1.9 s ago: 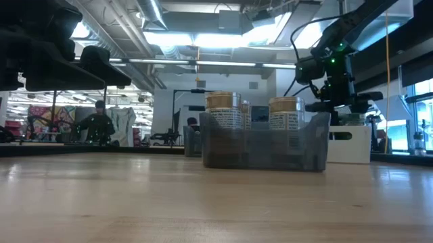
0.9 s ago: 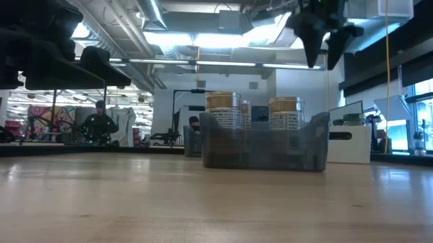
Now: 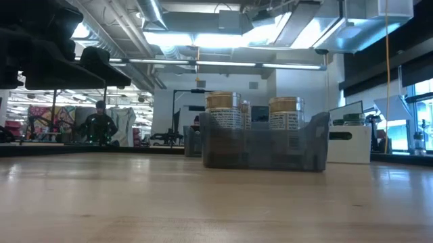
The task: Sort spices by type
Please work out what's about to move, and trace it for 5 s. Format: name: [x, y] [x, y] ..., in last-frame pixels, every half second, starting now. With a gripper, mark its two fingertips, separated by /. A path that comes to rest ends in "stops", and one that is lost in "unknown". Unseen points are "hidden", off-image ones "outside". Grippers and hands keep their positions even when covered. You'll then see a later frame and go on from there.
green rectangular spice container: hidden hidden hidden hidden hidden hidden hidden [421, 98] [368, 91] [301, 82] [235, 73]
robot's right gripper: outside outside outside outside outside outside outside outside [338, 58]/[338, 60] [257, 32]/[260, 33] [229, 62]/[232, 61]

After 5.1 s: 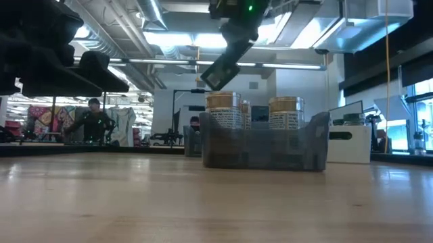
robot's left gripper: [127, 88]/[100, 93] [128, 91]/[102, 97] [130, 87]/[105, 92] [129, 88]/[104, 93] [129, 88]/[104, 93] [129, 88]/[104, 93] [129, 88]/[104, 92] [127, 89]/[109, 91] [123, 92]/[110, 95] stops
robot's right gripper: [227, 68]/[230, 67] [222, 101]/[225, 98] [219, 118]/[221, 115] [217, 127]/[219, 124] [211, 129]/[214, 125] [200, 124]/[204, 119] [204, 83]/[209, 81] [221, 47]/[222, 50] [240, 10]/[240, 12] [268, 13]/[268, 15] [289, 22]/[289, 25]

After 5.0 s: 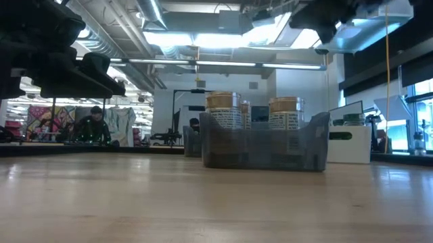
robot's left gripper: [123, 92]/[111, 95] [122, 93]/[110, 96] [122, 95]/[109, 98] [122, 94]/[110, 97] [119, 64]/[105, 60] [94, 38]/[88, 34] [87, 34]/[87, 33] [106, 55]/[106, 54] [114, 61]/[113, 61] stops
robot's right gripper: [289, 22]/[289, 25] [306, 40]/[304, 44] [324, 55]/[322, 58] [336, 54]/[334, 57] [353, 58]/[350, 61] stops

